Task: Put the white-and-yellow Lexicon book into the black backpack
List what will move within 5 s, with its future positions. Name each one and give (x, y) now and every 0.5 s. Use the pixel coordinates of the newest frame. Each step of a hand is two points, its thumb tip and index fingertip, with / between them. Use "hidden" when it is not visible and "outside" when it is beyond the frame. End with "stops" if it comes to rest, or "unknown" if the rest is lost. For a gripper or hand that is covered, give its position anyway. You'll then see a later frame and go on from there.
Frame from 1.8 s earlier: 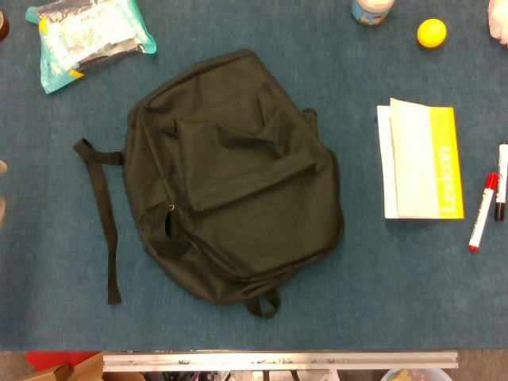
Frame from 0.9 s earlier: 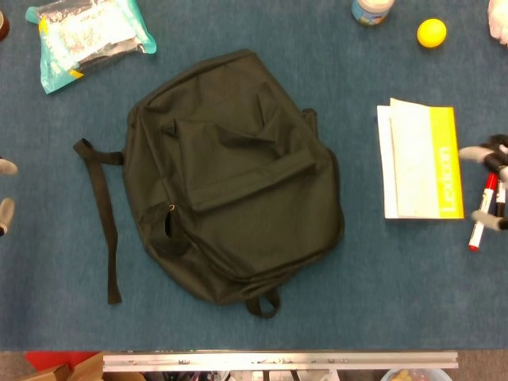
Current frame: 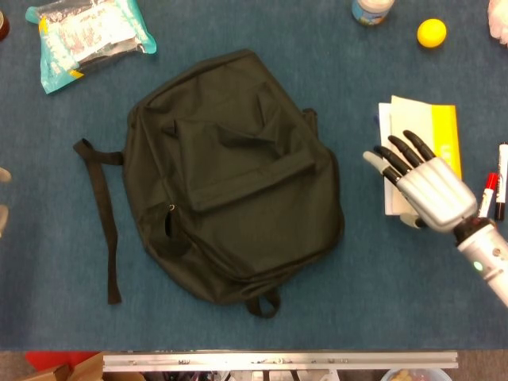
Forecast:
white-and-yellow Lexicon book: (421, 159) (418, 126) (414, 120) (414, 120) (414, 120) (404, 112) (398, 108) (397, 107) (397, 107) (396, 108) (390, 103)
left robot hand: (5, 207)/(9, 179) (4, 206)/(9, 178) (8, 206)/(14, 177) (17, 210)/(24, 183) (16, 214)/(23, 187) (10, 213)/(16, 187) (5, 215)/(11, 189) (8, 217)/(15, 190) (9, 219)/(14, 193) (7, 221)/(13, 194) (5, 221)/(10, 194)
right robot hand: (401, 216)/(364, 155) (371, 167)/(342, 101) (352, 161)/(325, 97) (431, 179)/(401, 124) (435, 183)/(403, 131) (396, 171)/(364, 121) (398, 170)/(370, 117) (431, 148)/(411, 106) (438, 140)/(418, 102) (433, 137)/(413, 101) (422, 131)/(404, 100)

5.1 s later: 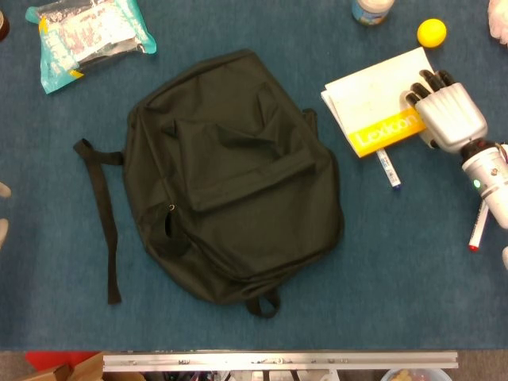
white-and-yellow Lexicon book: (387, 101) (378, 91) (378, 88) (382, 79) (393, 64) (421, 42) (462, 32) (468, 41) (474, 42) (480, 40) (486, 33)
left robot hand: (5, 221)/(9, 194) (5, 217)/(9, 191) (6, 214)/(12, 187) (18, 209)/(25, 182) (53, 209)/(66, 183) (121, 228)/(149, 200) (168, 257)/(207, 231) (187, 264)/(229, 236) (203, 265)/(244, 231) (223, 263)/(257, 232) (247, 249)/(265, 234)
right robot hand: (419, 129)/(402, 100) (411, 111)/(400, 92) (414, 105)/(412, 95) (420, 94)/(419, 85) (432, 82)/(433, 73) (465, 68)/(467, 57) outside outside outside outside outside

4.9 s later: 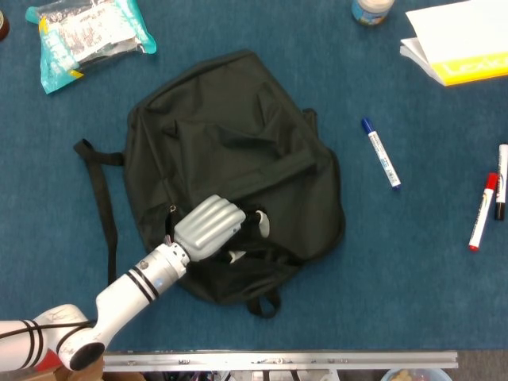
white-and-yellow Lexicon book: (486, 33) (488, 32) (477, 42) (420, 105) (382, 157) (358, 192) (304, 217) (255, 219) (241, 205) (238, 187) (240, 188)
black backpack: (233, 179) (233, 179) (230, 179) (229, 179) (228, 179) (228, 179) (227, 179) (226, 178) stops
left robot hand: (245, 252)/(265, 235) (256, 237)/(264, 229) (242, 213)/(250, 202) (226, 178)/(229, 161) (214, 151)/(214, 130) (208, 137)/(209, 117) (203, 128)/(202, 106) (194, 124)/(193, 103) (183, 123)/(182, 102) (174, 123)/(174, 103) (170, 124)/(169, 104)
right robot hand: outside outside outside outside (429, 189)/(432, 178) (403, 224)/(405, 213) (351, 239)/(352, 228) (297, 236)/(294, 227) (278, 219)/(272, 210) (274, 201)/(263, 191) (267, 213)/(252, 204)

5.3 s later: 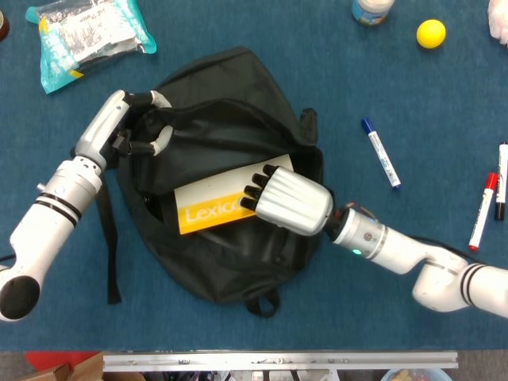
white-and-yellow Lexicon book: (236, 186) (227, 190) (238, 179) (235, 179) (235, 189) (236, 200) (239, 205) stops
left robot hand: (170, 127)/(170, 107) (162, 128)/(163, 108) (161, 130)/(162, 112) (161, 132)/(162, 113) (160, 134)/(161, 116) (159, 137)/(161, 120) (161, 148)/(165, 134) (168, 178)/(179, 165) (158, 204)/(187, 174) (128, 177)/(149, 144) (65, 151)/(77, 117)
right robot hand: (259, 214)/(242, 206) (245, 226)/(231, 215) (259, 208)/(244, 197) (258, 211)/(235, 193) (267, 217)/(231, 188) (281, 221)/(233, 179) (321, 225)/(273, 187) (392, 203)/(361, 154) (447, 160)/(436, 93) (470, 151)/(464, 79) outside

